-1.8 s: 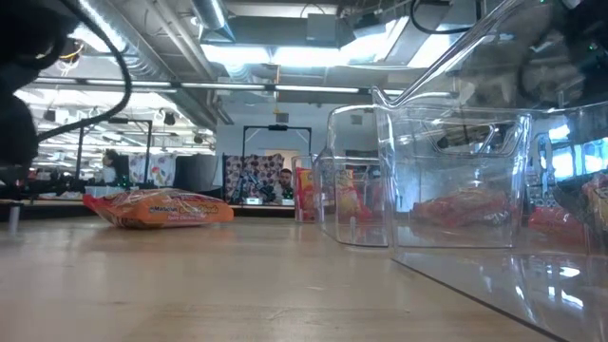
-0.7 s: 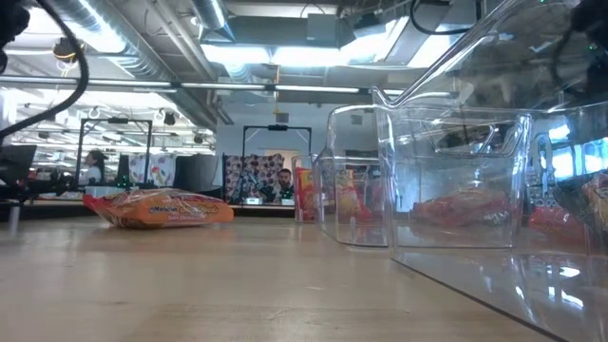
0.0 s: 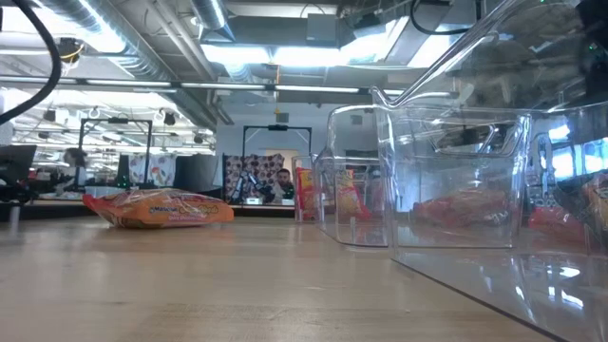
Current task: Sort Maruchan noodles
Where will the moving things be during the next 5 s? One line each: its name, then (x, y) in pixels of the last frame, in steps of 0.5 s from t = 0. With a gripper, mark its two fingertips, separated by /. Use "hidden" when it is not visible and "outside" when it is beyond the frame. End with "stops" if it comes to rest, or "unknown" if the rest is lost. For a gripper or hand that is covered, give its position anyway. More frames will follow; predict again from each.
red and yellow beef ramen packet: hidden hidden hidden hidden hidden (95, 173) (190, 126) (253, 62) (298, 68) (334, 74) (334, 77)
robot's left gripper: outside outside outside outside outside (61, 141)/(61, 141) (187, 96)/(187, 96) (234, 41)/(234, 41) (297, 47)/(297, 47) (324, 56)/(324, 56) (324, 55)/(326, 51)
robot's right gripper: (444, 127)/(442, 141) (444, 127)/(442, 141) (444, 127)/(442, 141) (444, 127)/(442, 141) (442, 123)/(441, 138) (432, 100)/(431, 115) (420, 83)/(421, 100) (391, 66)/(389, 95) (359, 69)/(357, 98) (351, 61)/(349, 86) (350, 67)/(349, 76)

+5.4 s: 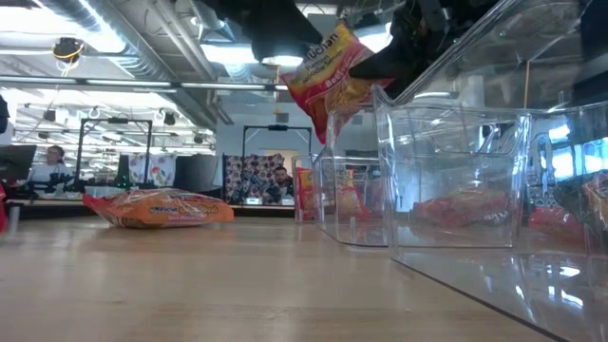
red and yellow beef ramen packet: (334, 80) (334, 71) (333, 71) (329, 72) (318, 103) (326, 144) (331, 169) (331, 185) (333, 189) stops
robot's left gripper: (318, 56)/(323, 41) (333, 84)/(337, 64) (340, 78)/(341, 67) (335, 78)/(336, 74) (326, 108)/(327, 106) (333, 145)/(334, 144) (332, 180)/(333, 180) (331, 185)/(333, 185) (332, 181)/(335, 182) (334, 147)/(337, 148) (312, 140)/(316, 139)
robot's right gripper: (351, 69)/(349, 79) (350, 59)/(348, 69) (350, 58)/(348, 70) (381, 43)/(376, 60) (416, 91)/(419, 97) (432, 124)/(437, 127) (431, 123)/(436, 126) (431, 123)/(436, 126) (433, 130)/(438, 132) (434, 134)/(442, 134) (444, 147)/(460, 150)

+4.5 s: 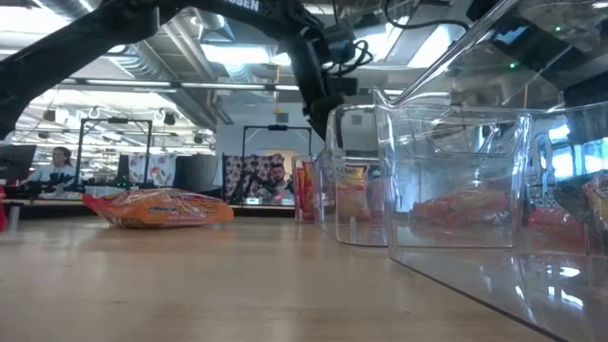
red and yellow ramen packet: (462, 206) (462, 206) (462, 206) (460, 206) (451, 207) (448, 204) (443, 181) (438, 148) (416, 118) (393, 102) (377, 100)
robot's left gripper: (334, 147)/(337, 148) (312, 140)/(316, 139) (279, 126)/(283, 123) (272, 136)/(272, 133) (282, 126)/(282, 122) (283, 125)/(284, 121) (286, 121)/(288, 117) (302, 111)/(308, 99) (323, 86)/(332, 67) (330, 69)/(340, 45) (347, 92)/(358, 66)
robot's right gripper: (434, 134)/(442, 134) (444, 147)/(460, 150) (461, 172)/(480, 178) (467, 199)/(489, 206) (453, 203)/(468, 213) (453, 204)/(453, 204) (446, 170)/(446, 170) (439, 141)/(439, 141) (419, 118)/(419, 118) (409, 100)/(409, 100) (390, 93)/(390, 93)

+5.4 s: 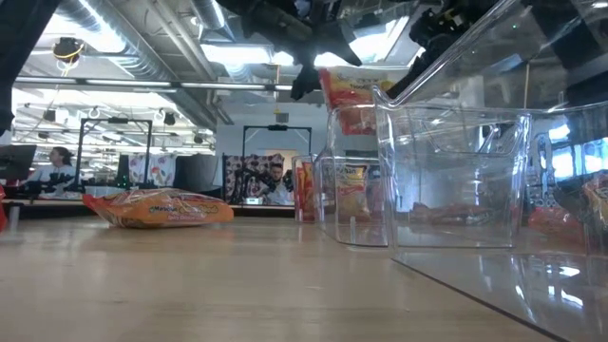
red and yellow ramen packet: (364, 99) (359, 100) (356, 105) (349, 130) (341, 155) (333, 181) (334, 184) (335, 187) stops
robot's left gripper: (350, 92)/(361, 65) (357, 108)/(368, 82) (360, 101)/(365, 91) (352, 99)/(354, 93) (338, 128)/(339, 126) (337, 172)/(338, 170) (338, 177)/(340, 176) (334, 157)/(336, 157) (308, 96)/(311, 94) (233, 128)/(236, 126) (175, 180)/(179, 179)
robot's right gripper: (382, 97)/(382, 97) (381, 94)/(381, 94) (380, 91)/(380, 91) (411, 64)/(410, 74) (431, 75)/(431, 83) (424, 97)/(424, 103) (423, 103)/(423, 109) (423, 103)/(423, 109) (423, 103)/(423, 109) (415, 96)/(417, 104) (397, 99)/(400, 115)

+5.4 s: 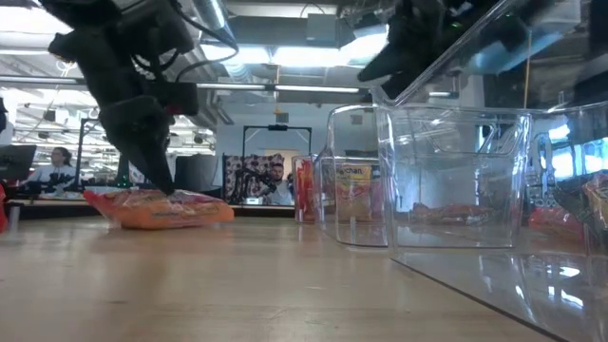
orange spicy chicken noodle packet: (161, 209) (166, 209) (171, 210) (176, 210) (174, 208) (178, 203) (186, 186) (182, 188) (177, 193) (207, 161) (237, 129)
robot's left gripper: (171, 195)/(171, 194) (175, 202)/(166, 202) (154, 160)/(143, 154) (113, 207)/(103, 204) (116, 224)/(109, 222) (127, 215)/(120, 213) (154, 185)/(147, 180) (147, 191)/(137, 186) (101, 201)/(81, 184) (113, 199)/(101, 181) (181, 144)/(175, 110)
robot's right gripper: (359, 76)/(362, 98) (271, 83)/(282, 103) (206, 102)/(228, 131) (193, 161)/(222, 186) (198, 182)/(228, 206) (172, 150)/(199, 185) (167, 146)/(193, 182) (170, 153)/(183, 172) (173, 158)/(184, 172) (202, 112)/(211, 124) (228, 94)/(235, 106)

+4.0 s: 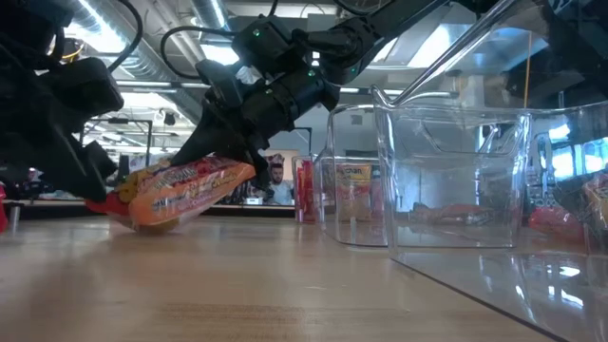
orange spicy chicken noodle packet: (177, 193) (207, 161) (237, 129) (262, 98) (268, 67) (271, 47) (269, 47) (264, 59) (260, 80) (265, 92) (271, 90)
robot's left gripper: (101, 201)/(81, 184) (113, 199)/(101, 181) (181, 144)/(175, 110) (196, 125)/(193, 92) (220, 82)/(220, 47) (247, 81)/(249, 45) (251, 53)/(250, 17) (254, 40)/(253, 31) (252, 40)/(252, 37) (261, 72)/(261, 70) (275, 63)/(275, 61)
robot's right gripper: (173, 158)/(184, 172) (202, 112)/(211, 124) (228, 94)/(235, 106) (269, 66)/(275, 78) (285, 28)/(288, 43) (276, 20)/(279, 35) (274, 19)/(275, 34) (274, 18)/(276, 33) (298, 10)/(297, 48) (285, 5)/(290, 43) (277, 59)/(284, 90)

